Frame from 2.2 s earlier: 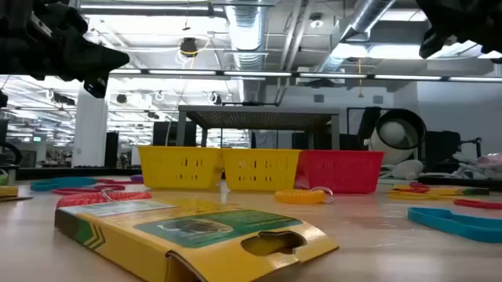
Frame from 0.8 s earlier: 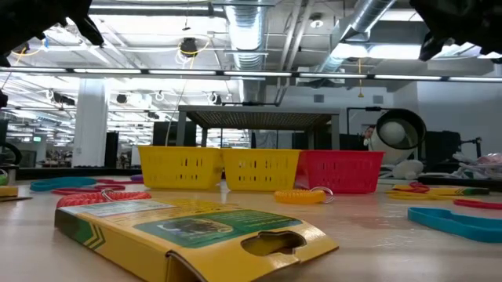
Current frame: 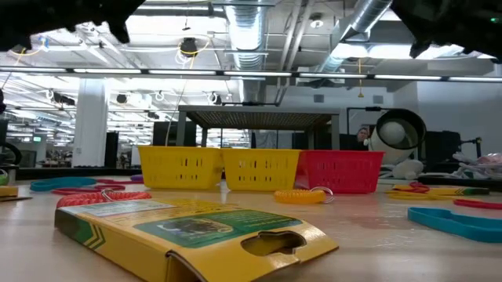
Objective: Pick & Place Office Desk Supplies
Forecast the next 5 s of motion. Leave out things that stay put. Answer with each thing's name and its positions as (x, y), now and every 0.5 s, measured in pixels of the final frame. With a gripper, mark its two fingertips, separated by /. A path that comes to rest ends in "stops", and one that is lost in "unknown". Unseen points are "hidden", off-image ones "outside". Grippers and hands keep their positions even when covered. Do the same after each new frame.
robot's left gripper: outside outside outside outside (182, 25)/(181, 20) (181, 36)/(180, 31) stops
robot's right gripper: (390, 4)/(390, 4) (373, 8)/(373, 8) (368, 19)/(368, 19) outside (331, 29)/(331, 29) (366, 112)/(366, 112) (399, 151)/(398, 148) (396, 170)/(395, 165) (395, 178)/(397, 174) (414, 176)/(415, 172) (401, 172)/(403, 169)

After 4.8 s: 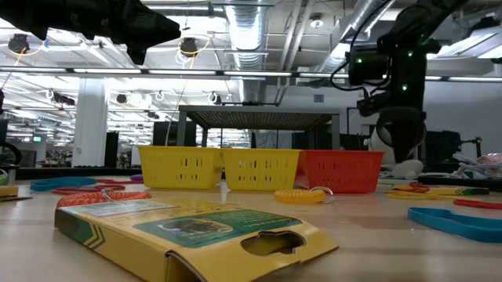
robot's right gripper: (397, 163)/(400, 161) (408, 182)/(409, 178) (409, 182)/(409, 179) (408, 176)/(406, 173) (412, 184)/(412, 179) (411, 184)/(411, 181) (412, 187)/(412, 184) (412, 186)/(412, 186) (418, 182)/(417, 182) (417, 159)/(415, 160) (458, 176)/(450, 172)

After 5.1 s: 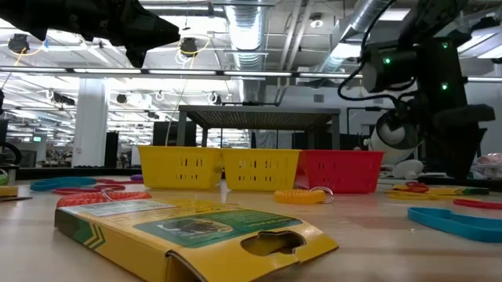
yellow rubber band: (420, 196) (420, 196) (420, 196) (420, 196) (420, 196) (420, 196) (422, 190) (425, 181) (414, 158) (400, 132) (417, 157)
robot's right gripper: (461, 182)/(452, 178) (428, 184)/(419, 182) (437, 199)/(421, 194) (432, 189)/(412, 187) (423, 184)/(403, 184) (429, 211)/(410, 208) (425, 212)/(417, 211) (423, 181)/(423, 181) (390, 111)/(390, 111) (395, 103)/(395, 103) (423, 137)/(423, 137)

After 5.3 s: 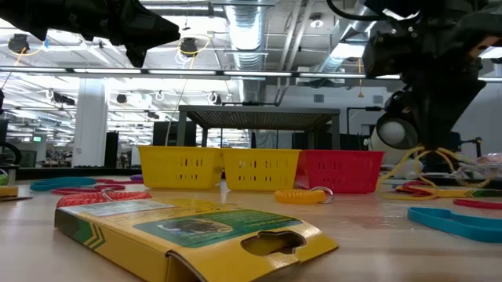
yellow rubber band: (428, 172) (424, 169) (380, 100) (350, 30) (329, 58) (325, 101) (333, 136) hidden hidden hidden hidden
robot's left gripper: (180, 36)/(179, 31) (180, 36)/(179, 31) (180, 37)/(179, 31) (180, 37)/(178, 32) (182, 24)/(180, 18) (182, 20)/(181, 14) (182, 20)/(181, 14) (182, 24)/(180, 18) (182, 24)/(180, 18) (182, 24)/(180, 18) (180, 33)/(179, 27)
robot's right gripper: (430, 152)/(430, 152) (417, 148)/(417, 148) (369, 89)/(369, 89) (343, 1)/(343, 1) (315, 34)/(315, 34) (316, 100)/(316, 100) (328, 137)/(328, 137) (331, 139)/(331, 139) (330, 138)/(328, 138) (322, 117)/(321, 118) (395, 100)/(396, 98)

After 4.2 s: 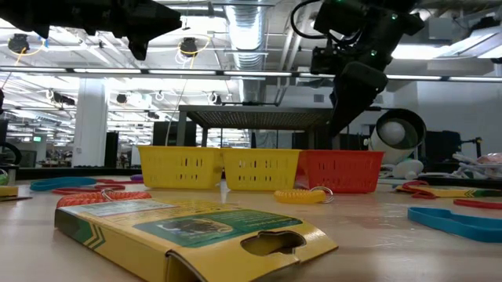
robot's right gripper: (328, 136)/(326, 136) (346, 100)/(345, 100) (405, 104)/(407, 101) (408, 116)/(414, 114) (411, 136)/(421, 136) (410, 157)/(421, 158) (416, 176)/(427, 175) (420, 184)/(430, 181) (420, 185)/(431, 183) (423, 191)/(434, 190) (423, 191)/(428, 191)

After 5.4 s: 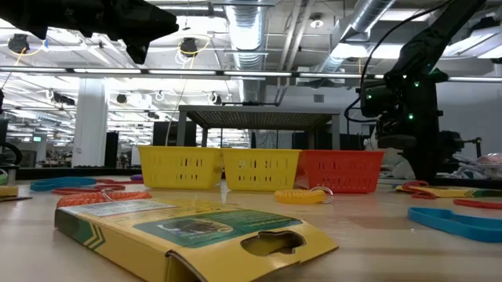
blue coil keychain: hidden (415, 170) (387, 125) (345, 42) (307, 13) (281, 20) (269, 32) (265, 29) (249, 33) (231, 33) (234, 31)
robot's left gripper: (178, 27)/(176, 21) (178, 27)/(176, 21) (178, 27)/(176, 21) (179, 20)/(177, 13) (188, 18)/(186, 11) (211, 20)/(210, 12) (234, 23)/(233, 6) (237, 35)/(239, 18) (238, 32)/(240, 14) (235, 38)/(238, 22) (232, 49)/(236, 35)
robot's right gripper: (425, 191)/(425, 191) (414, 163)/(414, 163) (391, 119)/(391, 119) (353, 47)/(353, 47) (306, 13)/(306, 13) (281, 19)/(281, 19) (272, 30)/(272, 30) (271, 21)/(271, 21) (251, 25)/(251, 25) (237, 25)/(237, 25) (236, 19)/(236, 19)

